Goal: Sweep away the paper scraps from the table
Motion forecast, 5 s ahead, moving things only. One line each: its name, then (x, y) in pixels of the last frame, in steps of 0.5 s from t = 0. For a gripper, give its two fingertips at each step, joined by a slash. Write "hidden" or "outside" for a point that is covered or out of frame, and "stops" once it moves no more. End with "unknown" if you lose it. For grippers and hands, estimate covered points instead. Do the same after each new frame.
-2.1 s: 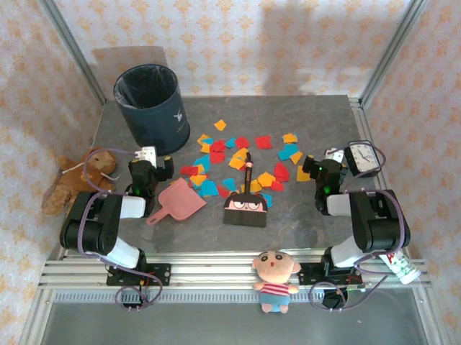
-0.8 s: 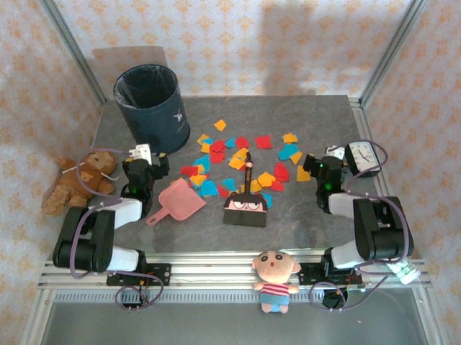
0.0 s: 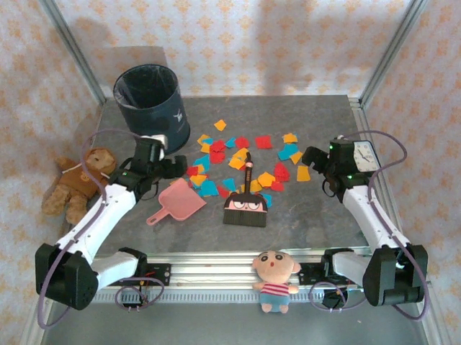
cartoon face hand brush: (246, 203) (246, 203) (246, 203) (246, 203) (245, 203) (243, 203) (241, 196) (240, 182) (244, 180) (246, 183) (246, 183)
robot's left gripper: (155, 163)/(181, 161) (201, 165)/(216, 169) (232, 173)/(241, 176) (242, 184)/(249, 186) (243, 188)/(251, 189) (244, 188)/(249, 190) (246, 178)/(250, 180) (245, 164)/(248, 167) (252, 162)/(255, 165) (255, 165)/(257, 168) (256, 166)/(258, 169)
robot's right gripper: (311, 154)/(334, 165) (307, 160)/(330, 171) (307, 163)/(329, 175) (306, 164)/(329, 176) (307, 165)/(330, 177) (307, 165)/(330, 177) (302, 160)/(323, 173) (277, 153)/(289, 160) (265, 154)/(272, 158) (258, 153)/(266, 157) (255, 155)/(262, 158)

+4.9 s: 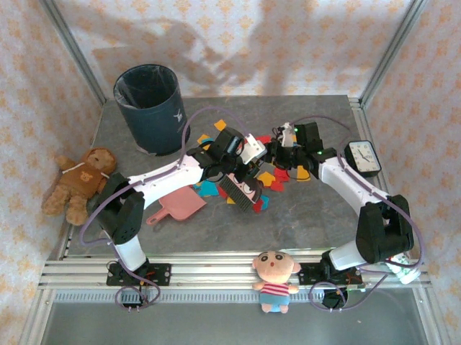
cartoon face hand brush: (246, 183) (246, 183) (256, 172) (263, 173) (270, 174) (274, 174) (274, 174) (274, 174) (281, 173) (292, 172) (302, 175)
pink dustpan: (179, 202) (179, 202) (179, 202) (179, 202) (179, 202) (179, 203) (176, 204) (174, 206) (187, 198) (209, 185) (227, 180)
robot's left gripper: (256, 166)/(258, 169) (255, 165)/(259, 169) (243, 159)/(250, 168) (209, 166)/(218, 174) (196, 194)/(204, 199) (197, 204)/(204, 208) (197, 206)/(201, 209) (199, 208)/(199, 208) (197, 193)/(197, 193) (228, 181)/(228, 181) (252, 183)/(252, 183)
robot's right gripper: (255, 155)/(263, 159) (258, 153)/(261, 155) (268, 147)/(271, 148) (282, 143)/(285, 145) (290, 147)/(294, 149) (290, 148)/(294, 150) (290, 149)/(294, 151) (290, 149)/(294, 151) (294, 147)/(298, 149) (308, 148)/(312, 150) (321, 151)/(325, 153)

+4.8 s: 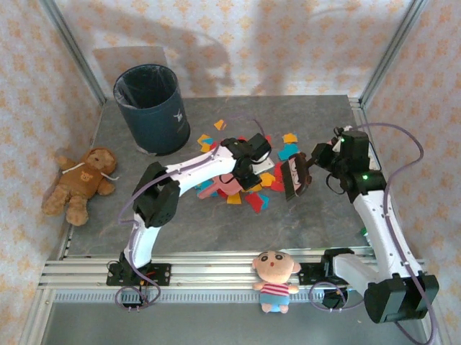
cartoon face hand brush: (300, 174) (304, 176) (305, 177) (304, 178) (303, 179) (303, 180) (303, 180) (299, 179) (289, 179) (282, 179) (277, 179)
pink dustpan: (225, 180) (231, 179) (234, 179) (234, 179) (234, 179) (234, 179) (234, 179) (234, 181) (232, 183) (231, 187) (231, 192)
robot's left gripper: (248, 182)/(248, 182) (254, 183)/(256, 186) (251, 182)/(255, 189) (223, 173)/(234, 184) (211, 178)/(223, 192) (214, 187)/(221, 196) (215, 188)/(220, 195) (216, 190)/(219, 194) (211, 189)/(214, 193) (205, 198)/(207, 202) (209, 198)/(211, 202)
robot's right gripper: (317, 150)/(322, 152) (322, 153)/(327, 156) (321, 154)/(326, 156) (320, 155)/(325, 157) (319, 155)/(324, 158) (319, 155)/(323, 158) (318, 156)/(323, 158) (317, 156)/(321, 158) (309, 155)/(313, 157) (297, 153)/(301, 155) (293, 154)/(296, 156)

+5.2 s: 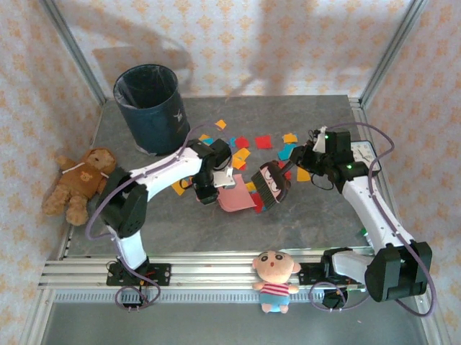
cartoon face hand brush: (275, 180) (276, 178) (277, 176) (285, 180) (295, 185) (285, 189) (289, 183) (294, 187) (282, 192) (286, 188) (282, 166)
pink dustpan: (230, 194) (228, 198) (225, 203) (229, 201) (235, 199) (240, 196) (240, 196) (240, 196) (241, 194) (238, 191) (238, 191)
orange paper scrap: hidden hidden hidden hidden (271, 176) (264, 177) (264, 178) (265, 178) (256, 178) stops
orange paper scrap: (251, 186) (257, 181) (262, 176) (263, 175) (263, 175) (258, 175) (257, 174) (257, 174) (253, 172) stops
red paper scrap: (256, 202) (260, 197) (263, 193) (264, 192) (264, 192) (255, 192) (251, 193) (251, 193) (238, 193) (235, 190) (235, 190)
blue paper scrap: (264, 202) (267, 198) (271, 195) (272, 194) (272, 194) (262, 195) (259, 194) (259, 194) (246, 193) (243, 190) (243, 190)
red paper scrap: hidden hidden hidden hidden (277, 185) hidden (267, 190) (267, 190) (256, 190) (253, 188) (253, 188)
red paper scrap: (284, 170) (284, 170) (285, 170) (285, 170) (284, 170) (283, 170) hidden (282, 170) hidden hidden (275, 185)
robot's left gripper: (207, 197)/(208, 201) (193, 200)/(194, 204) (196, 204)/(197, 209) (203, 204)/(204, 208) (211, 200)/(213, 204) (215, 200)/(217, 204) stops
robot's right gripper: (291, 155)/(295, 157) (278, 164)/(282, 165) (288, 155)/(292, 155) (304, 156)/(309, 157) (303, 163)/(308, 163) (292, 165)/(296, 165) (299, 161)/(304, 161) (301, 164)/(306, 165) (289, 169)/(293, 168) (293, 164)/(298, 164) (289, 140)/(294, 140)

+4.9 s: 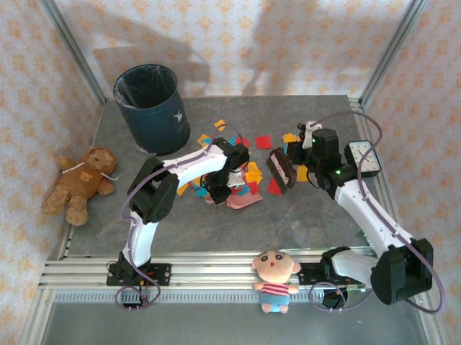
cartoon face hand brush: (284, 167) (275, 160) (268, 162) (266, 169) (268, 172) (282, 165) (289, 166) (289, 170) (288, 172) stops
pink dustpan: (238, 191) (238, 191) (238, 191) (240, 190) (241, 187) (242, 178) (236, 159) (228, 129) (210, 99) (188, 81) (173, 70)
orange paper scrap: (253, 176) (253, 176) (252, 178) (250, 183) (249, 185) (250, 174) (243, 155) (232, 125) (214, 96) (187, 83) (169, 75)
orange paper scrap: (253, 170) (253, 170) (251, 172) (250, 179) (249, 182) (250, 172) (244, 151) (234, 120) (217, 90) (193, 73) (173, 63)
red paper scrap: (235, 190) (235, 190) (235, 190) (236, 190) (237, 188) (236, 180) (229, 162) (219, 133) (202, 104) hidden (157, 69)
blue paper scrap: (243, 190) (243, 190) (243, 190) (242, 193) (240, 193) (240, 185) (234, 166) (224, 137) (208, 108) hidden hidden
red paper scrap: (253, 188) (253, 188) (253, 188) (252, 192) (252, 193) (252, 185) (247, 165) (237, 134) (219, 104) (196, 87) (178, 74)
robot's left gripper: (213, 198)/(215, 202) (213, 199)/(215, 202) (213, 199)/(216, 202) (215, 198)/(217, 201) (219, 197)/(221, 200) (218, 193)/(220, 197) (209, 177)/(212, 180) (206, 147)/(209, 149) (192, 123)/(197, 125) (180, 111)/(184, 111) (172, 97)/(176, 96)
robot's right gripper: (291, 145)/(296, 145) (280, 137)/(284, 136) (269, 141)/(274, 140) (271, 149)/(275, 148) (274, 149)/(278, 149) (292, 140)/(297, 140) (300, 145)/(305, 145) (297, 149)/(303, 149) (295, 150)/(301, 150) stops

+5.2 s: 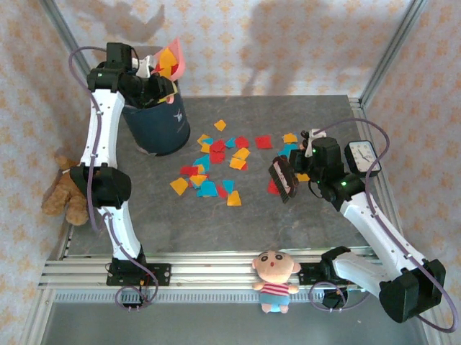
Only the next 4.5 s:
cartoon face hand brush: (287, 175) (287, 176) (287, 176) (287, 177) (287, 178) (287, 178) (287, 178) (286, 164) (290, 147) (294, 142)
pink dustpan: (168, 66) (166, 65) (165, 62) (162, 61) (159, 62) (156, 62) (156, 61) (171, 78) (194, 118) (211, 136)
orange paper scrap: (167, 59) (162, 63) (158, 68) hidden hidden hidden hidden hidden hidden hidden
blue paper scrap: hidden hidden (159, 57) (156, 59) (153, 67) hidden hidden hidden hidden hidden
red paper scrap: (174, 68) (168, 68) (160, 61) (156, 68) hidden hidden hidden hidden hidden hidden
robot's left gripper: (171, 94)/(174, 91) (173, 92)/(174, 88) (174, 88)/(175, 84) (175, 83)/(174, 80) (173, 83)/(172, 79) (170, 81)/(168, 77) (170, 83)/(169, 79) (179, 109)/(181, 107) (187, 148)/(190, 149) (193, 164)/(196, 166)
robot's right gripper: (294, 152)/(299, 153) (294, 153)/(299, 153) (294, 153)/(299, 154) (294, 154)/(299, 154) (294, 155)/(299, 156) (294, 156)/(299, 156) (295, 156)/(300, 156) (302, 144)/(307, 146) (310, 129)/(314, 132) (318, 124)/(321, 128)

